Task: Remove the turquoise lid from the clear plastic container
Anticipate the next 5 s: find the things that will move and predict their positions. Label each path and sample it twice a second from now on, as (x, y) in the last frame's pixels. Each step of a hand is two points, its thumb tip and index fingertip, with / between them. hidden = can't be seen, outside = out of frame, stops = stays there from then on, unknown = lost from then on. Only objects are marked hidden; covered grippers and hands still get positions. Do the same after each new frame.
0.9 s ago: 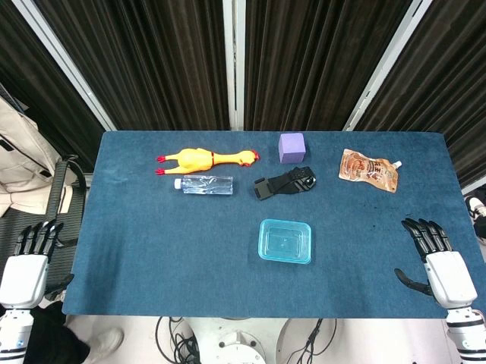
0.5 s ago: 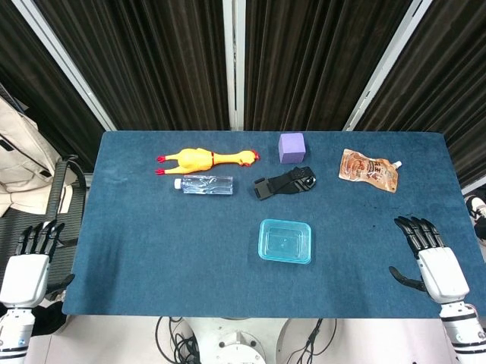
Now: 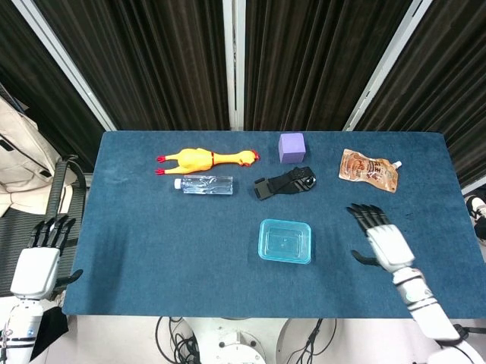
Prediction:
turquoise lid: (285, 241) (280, 240) (254, 236) (239, 233) stops
clear plastic container: (285, 242) (280, 241) (254, 236) (239, 234) stops
left robot hand: (82, 271)/(74, 219) (91, 267)/(86, 215) (110, 261)/(116, 210) (145, 253)/(163, 206) (189, 253)/(214, 210) (219, 253)/(248, 212) (221, 252)/(246, 210) stops
right robot hand: (352, 251)/(347, 208) (308, 250)/(291, 204) (294, 246)/(275, 202) (304, 241)/(287, 197) (326, 243)/(316, 196) (337, 246)/(329, 198) (319, 255)/(307, 209) (289, 260)/(275, 216) (265, 260)/(250, 219) (257, 259)/(241, 219) (256, 257)/(239, 217)

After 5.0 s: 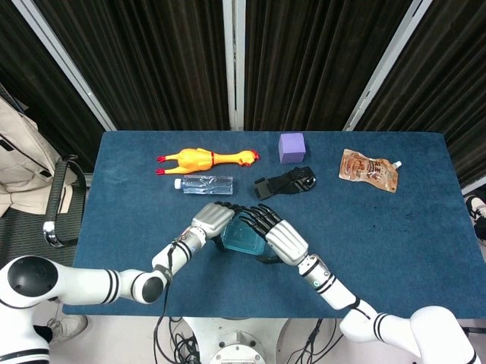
turquoise lid: (241, 231) (242, 229) (243, 228) (243, 227) (241, 226) (241, 226) (253, 225) (296, 223) (325, 226) (322, 225) (317, 223)
clear plastic container: (241, 232) (242, 231) (242, 231) (242, 230) (241, 232) (241, 236) (242, 242) stops
left robot hand: (225, 251)/(245, 209) (225, 250)/(243, 208) (226, 249)/(243, 207) (226, 249)/(244, 207) (225, 251)/(247, 208) (220, 249)/(243, 204) (207, 241)/(226, 195) (173, 227)/(180, 179) (135, 224)/(133, 174) (107, 226)/(97, 175) (81, 229)/(66, 177)
right robot hand: (256, 257)/(239, 217) (256, 255)/(240, 215) (257, 253)/(242, 213) (257, 250)/(246, 220) (260, 241)/(250, 230) (264, 234)/(252, 228) (271, 227)/(261, 224) (303, 215)/(294, 211) (322, 211)/(315, 205) (319, 217)/(313, 194) (351, 222)/(351, 183)

